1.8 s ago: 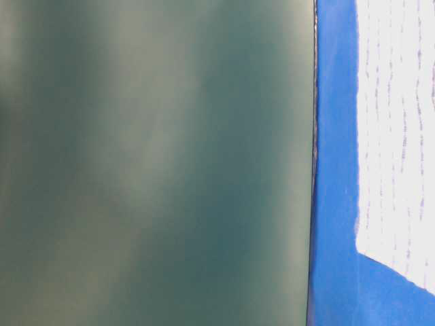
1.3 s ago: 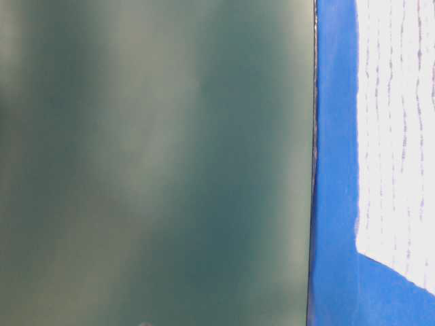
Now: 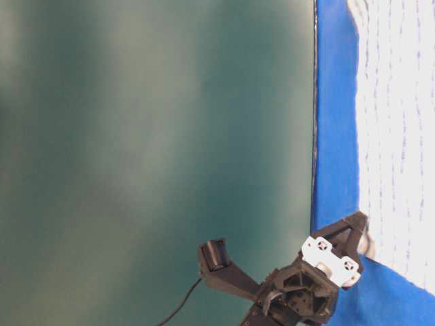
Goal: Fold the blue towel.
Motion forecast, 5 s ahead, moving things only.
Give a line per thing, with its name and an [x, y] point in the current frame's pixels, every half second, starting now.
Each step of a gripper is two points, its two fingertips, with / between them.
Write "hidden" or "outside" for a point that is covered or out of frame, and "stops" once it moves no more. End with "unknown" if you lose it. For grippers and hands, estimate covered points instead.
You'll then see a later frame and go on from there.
blue-striped white towel: [404, 129] [403, 129] [395, 130] [387, 133] [399, 141] [419, 149] [424, 141] stops
left gripper: [367, 216]/[360, 212] [361, 216]/[356, 213] [333, 214]/[330, 211] [311, 222]/[308, 219] [350, 252]/[345, 248] [405, 276]/[399, 270] [431, 273]/[414, 266] [402, 257]/[373, 252] [405, 253]/[375, 250] [418, 257]/[398, 254] [430, 262]/[422, 258]

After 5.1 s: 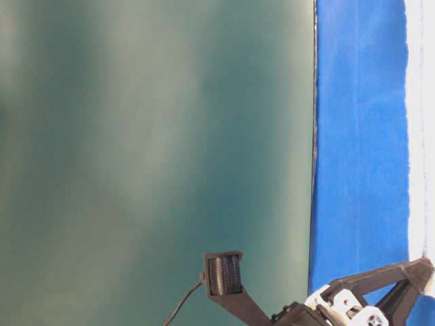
blue-striped white towel: [423, 139] [390, 139] [356, 139] [332, 132] [343, 68] [342, 24] [321, 11] [321, 12] [363, 49] [389, 74] [394, 81]
left gripper: [432, 264]/[428, 259] [365, 258]/[361, 253] [299, 252]/[294, 247] [253, 234]/[248, 229] [261, 97]/[255, 91] [266, 16]/[258, 10] outside outside outside [434, 0]/[434, 0] [374, 56]/[370, 52]
right gripper: outside outside outside outside outside [232, 37]/[230, 40] outside outside outside [298, 105]/[295, 107] [284, 103]/[280, 105]

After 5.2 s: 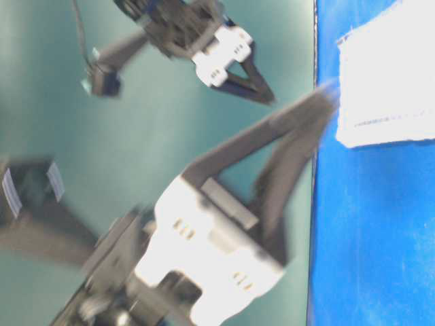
blue-striped white towel: [396, 84] [396, 84] [396, 84] [396, 84] [396, 84] [395, 83] [394, 83] [385, 82] [371, 82] [372, 74] [397, 65]
left gripper: [337, 90]/[330, 84] [223, 198]/[215, 194] [264, 177]/[257, 174] [306, 157]/[299, 154] [347, 137]/[341, 134] [348, 138]/[343, 135] [350, 139]/[346, 136] [331, 141]/[327, 138] [299, 143]/[294, 140] [316, 140]/[310, 136] [384, 134]/[375, 129]
right gripper: [275, 101]/[271, 103] [220, 20]/[216, 24] [258, 27]/[254, 31] [295, 34]/[291, 38] [333, 41]/[328, 45] [340, 43]/[336, 47] [347, 45]/[343, 49] [334, 42]/[330, 46] [307, 36]/[303, 39] outside outside

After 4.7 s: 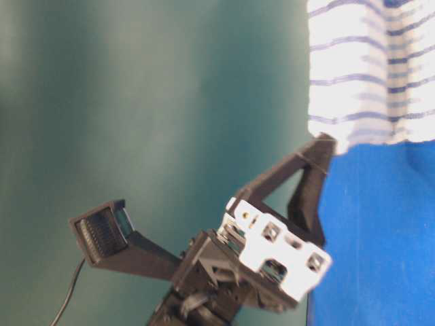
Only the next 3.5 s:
blue-striped white towel: [375, 69] [412, 62] [419, 64] [424, 65] stops
left gripper: [334, 139]/[326, 134] [419, 131]/[410, 125] [428, 128]/[424, 122] [424, 133]/[416, 126] [325, 202]/[297, 184] outside outside outside

